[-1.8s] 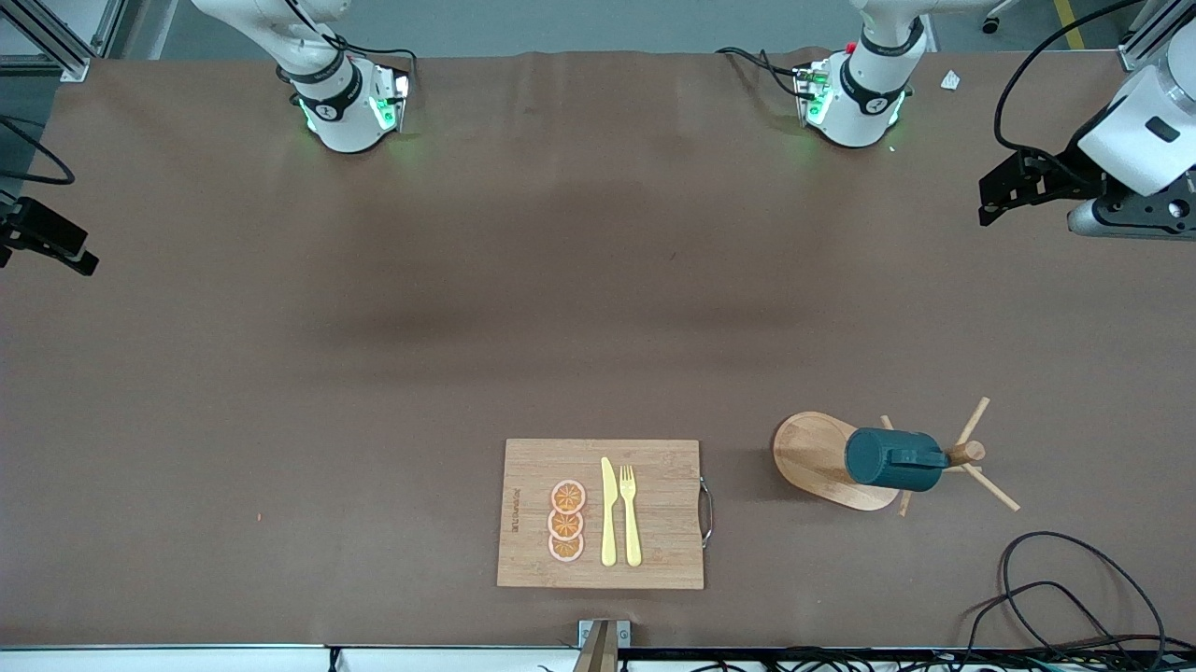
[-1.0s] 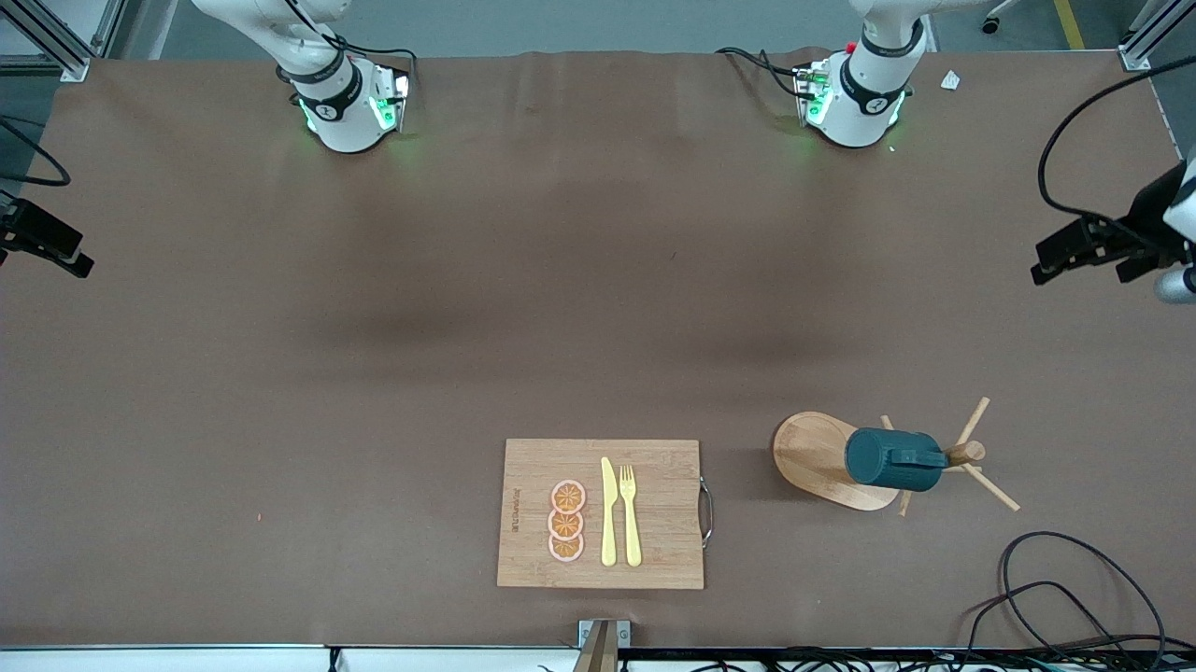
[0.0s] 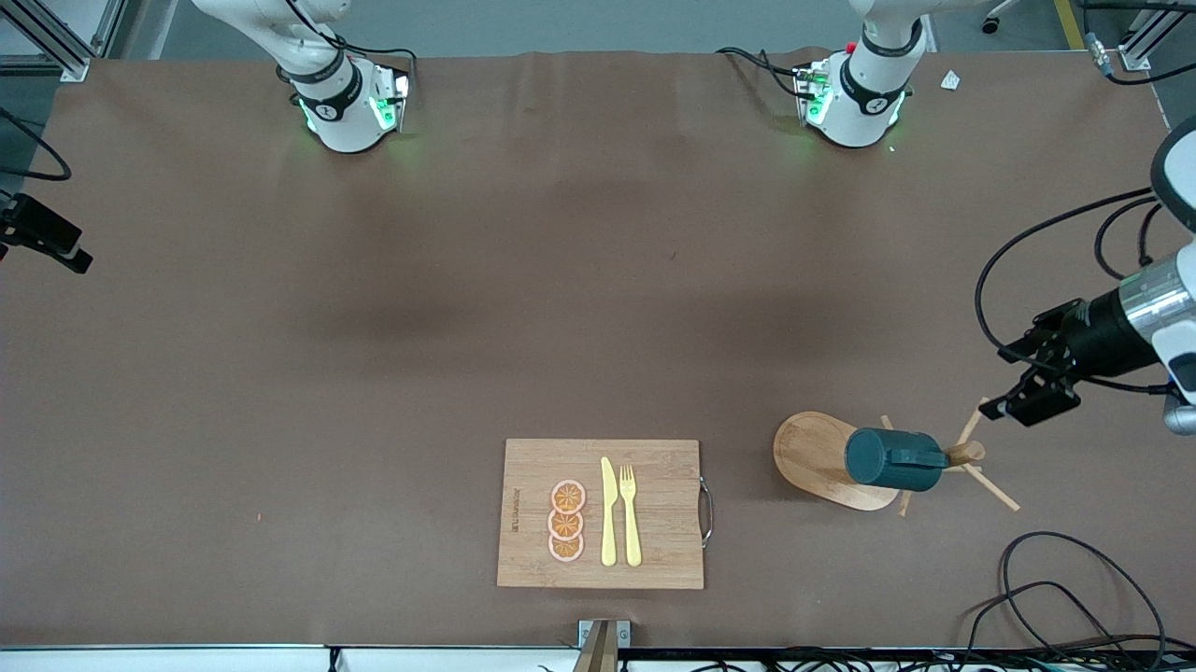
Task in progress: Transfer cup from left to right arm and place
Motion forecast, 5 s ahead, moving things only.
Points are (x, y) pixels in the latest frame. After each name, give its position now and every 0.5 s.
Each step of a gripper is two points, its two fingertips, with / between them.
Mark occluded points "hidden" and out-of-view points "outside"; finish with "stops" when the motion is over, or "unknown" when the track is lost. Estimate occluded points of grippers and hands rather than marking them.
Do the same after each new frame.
dark teal cup: (893, 459) (893, 459) (893, 459) (893, 459) (890, 461) (886, 462) (882, 464) (847, 455) (789, 435) (729, 427) (678, 414)
robot's left gripper: (987, 411)/(1003, 359) (977, 464)/(965, 400) (934, 497)/(911, 433) (916, 495)/(895, 432) (906, 495)/(888, 432) (900, 492)/(884, 435) (896, 490)/(881, 438) (862, 486)/(853, 433) (781, 455)/(793, 408) (697, 428)/(729, 393) (630, 411)/(669, 388)

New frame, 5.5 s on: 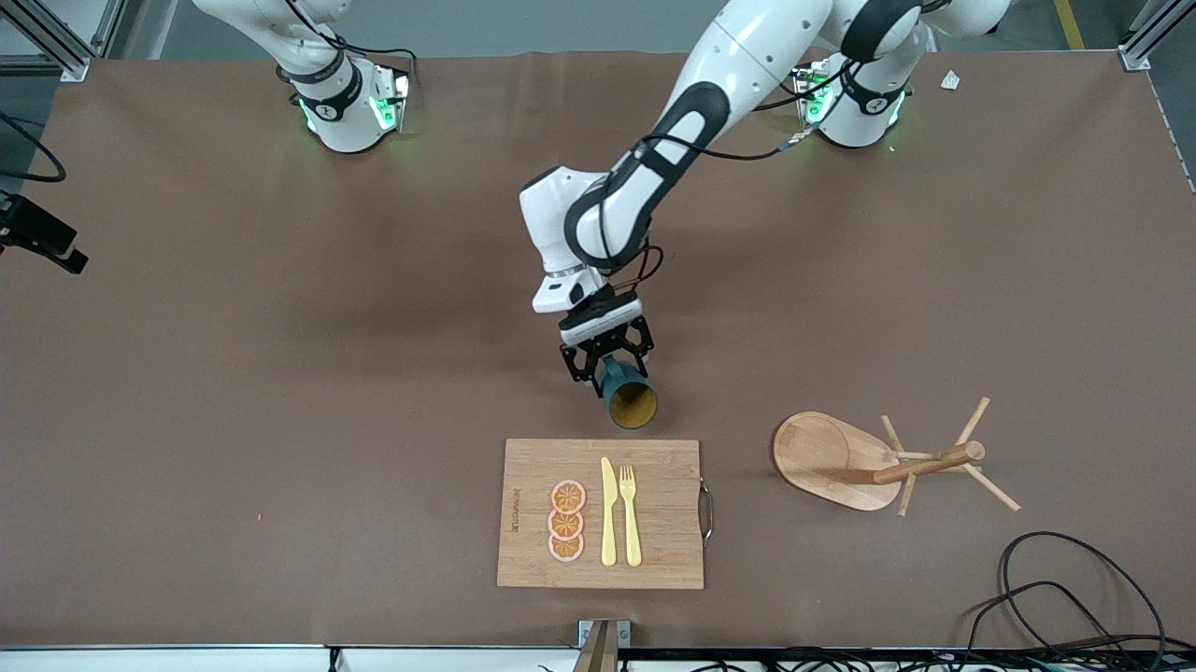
dark teal cup: (628, 396) (603, 380) (582, 361) (576, 349) stops
robot's left gripper: (602, 394)/(642, 376) (584, 389)/(625, 376) (559, 362)/(599, 351) (551, 344)/(592, 335) (534, 309)/(579, 295) (520, 276)/(567, 255) (572, 317)/(622, 286) (730, 398)/(783, 358) (858, 422)/(913, 380) (938, 383)/(1001, 349) (1000, 317)/(1074, 299)
robot's right gripper: outside/(79, 266) outside/(79, 266) outside/(79, 266) outside/(79, 266) outside/(77, 266) (27, 261)/(105, 266) (107, 271)/(185, 267) (203, 300)/(271, 292) (364, 329)/(423, 335) (479, 330)/(526, 358) (558, 333)/(597, 365)

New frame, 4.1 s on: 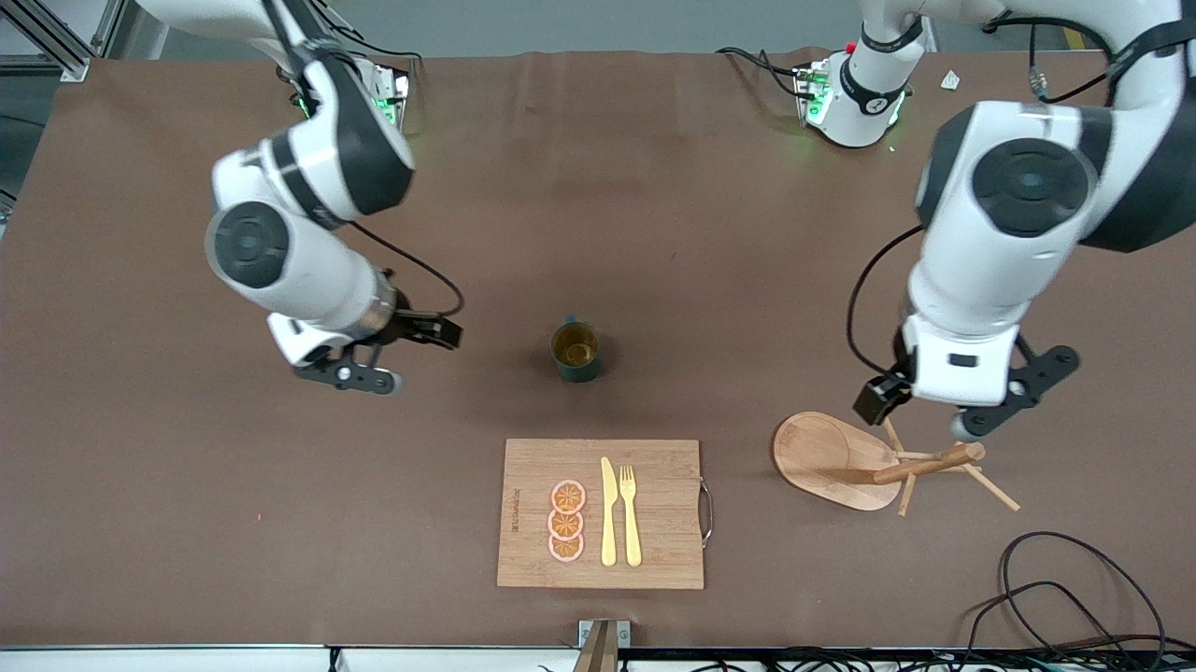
dark teal cup: (576, 349) (576, 349) (576, 349) hidden hidden hidden hidden (239, 437) (246, 444) (263, 441) (263, 441)
robot's left gripper: (874, 418)/(931, 377) (951, 373)/(1015, 341) (1001, 306)/(1076, 289) (1023, 255)/(1104, 244) (1028, 231)/(1108, 222) (1028, 214)/(1109, 208) (1011, 207)/(1092, 203) (995, 204)/(1076, 203) stops
robot's right gripper: (388, 331)/(447, 341) (500, 330)/(545, 360) (564, 335)/(603, 367) (575, 345)/(612, 375) (590, 361)/(598, 366) (568, 357)/(570, 358) (407, 398)/(410, 399) (254, 429)/(257, 429) (257, 438)/(260, 438) (269, 438)/(276, 437) (190, 454)/(237, 452)

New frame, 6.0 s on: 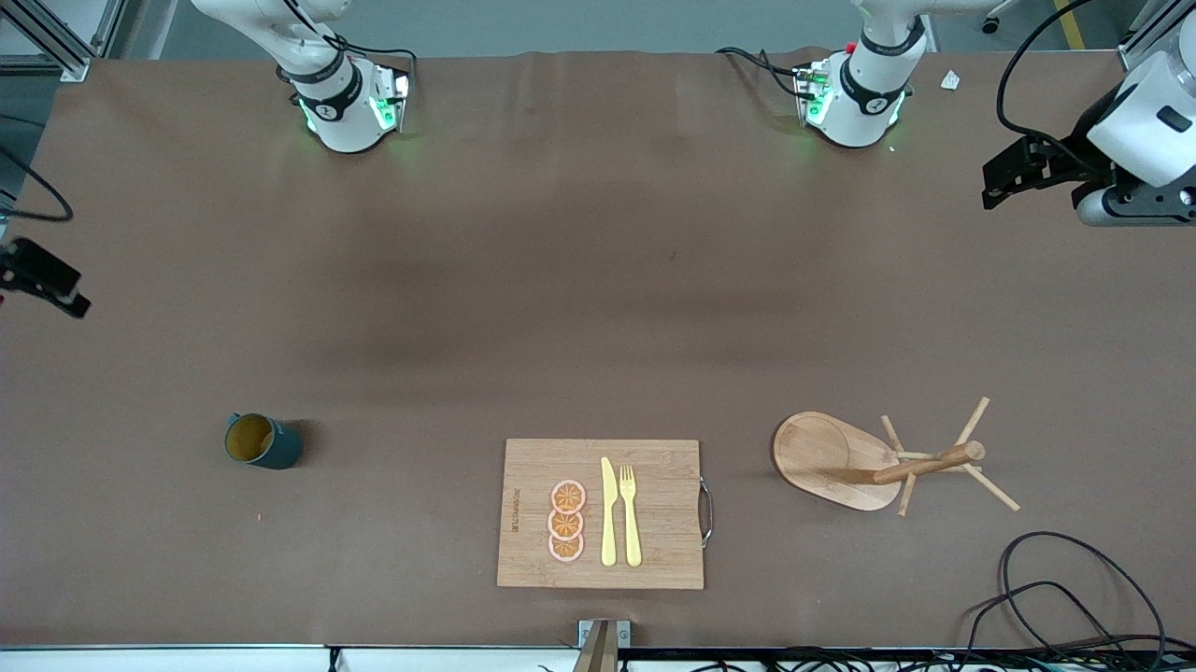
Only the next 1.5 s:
robot's right gripper: outside/(81, 311) (17, 263)/(94, 270) (23, 248)/(104, 250) outside/(56, 252)

